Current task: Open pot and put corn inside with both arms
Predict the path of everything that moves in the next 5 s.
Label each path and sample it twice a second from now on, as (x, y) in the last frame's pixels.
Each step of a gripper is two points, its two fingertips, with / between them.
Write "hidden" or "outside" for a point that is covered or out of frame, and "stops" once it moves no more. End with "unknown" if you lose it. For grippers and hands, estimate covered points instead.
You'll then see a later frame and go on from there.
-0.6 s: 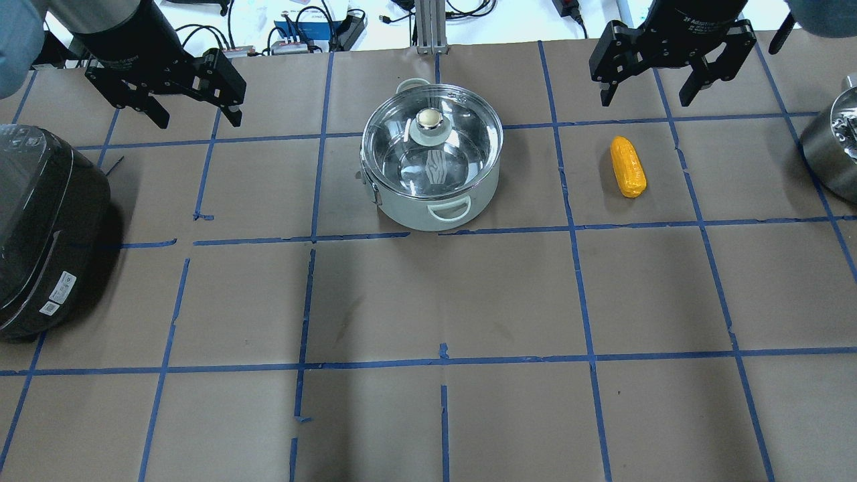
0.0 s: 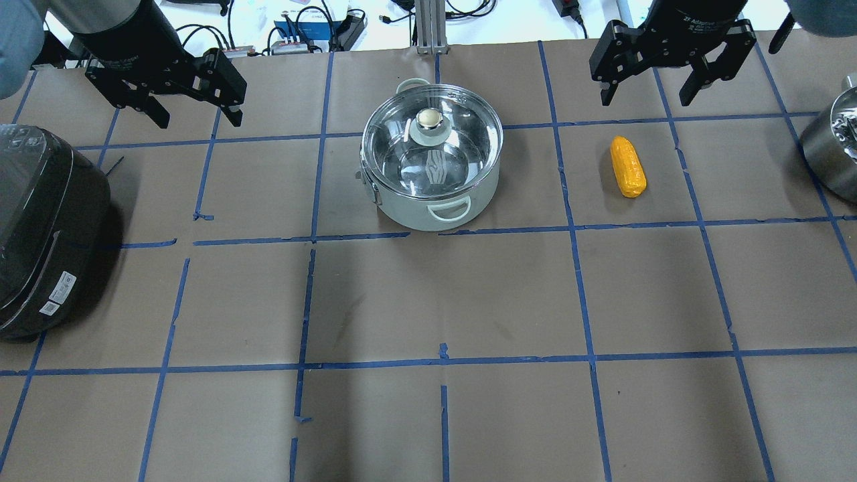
glass pot lid: (433, 139) (433, 139) (433, 139) (433, 139) (433, 139) (433, 139) (436, 141) (430, 137) (342, 121) (250, 106) (237, 138)
yellow corn cob: (627, 166) (627, 166) (627, 166) (627, 166) (627, 166) (627, 166) (633, 166) (648, 141) (587, 116) (525, 91) (481, 118)
robot's left gripper: (171, 124)/(238, 122) (183, 120)/(248, 119) (295, 107)/(355, 106) (388, 113)/(442, 109) (401, 124)/(452, 119) (406, 118)/(452, 113) (421, 121)/(448, 119) (412, 109)/(442, 107) (369, 83)/(401, 83) (233, 74)/(265, 74) (167, 116)/(196, 115)
robot's right gripper: (606, 100)/(678, 101) (613, 77)/(683, 75) (629, 77)/(684, 73) (609, 120)/(652, 116) (614, 157)/(653, 155) (614, 169)/(653, 167) (618, 172)/(647, 171) (633, 144)/(652, 143) (607, 96)/(629, 94) (511, 91)/(534, 89) (438, 122)/(459, 120)

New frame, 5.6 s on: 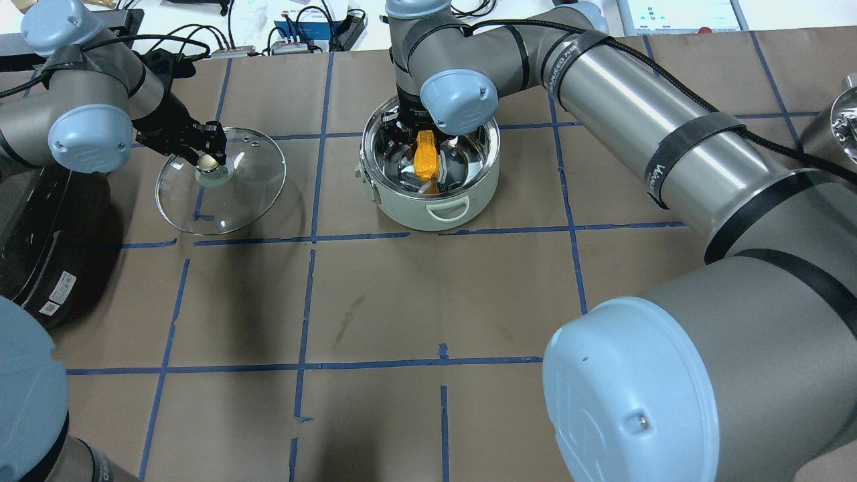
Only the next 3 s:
glass pot lid: (221, 179) (249, 186) stops
robot's left gripper: (199, 161)/(223, 160) (228, 170)/(249, 168) (222, 165)/(258, 161) (203, 149)/(256, 145) (193, 148)/(258, 146) (202, 149)/(269, 149) (205, 145)/(271, 145)
robot's right gripper: (416, 152)/(436, 150) (416, 162)/(436, 160) (405, 131)/(455, 126) (474, 123)/(537, 117) (547, 133)/(616, 125) (563, 130)/(634, 120) (563, 129)/(633, 118)

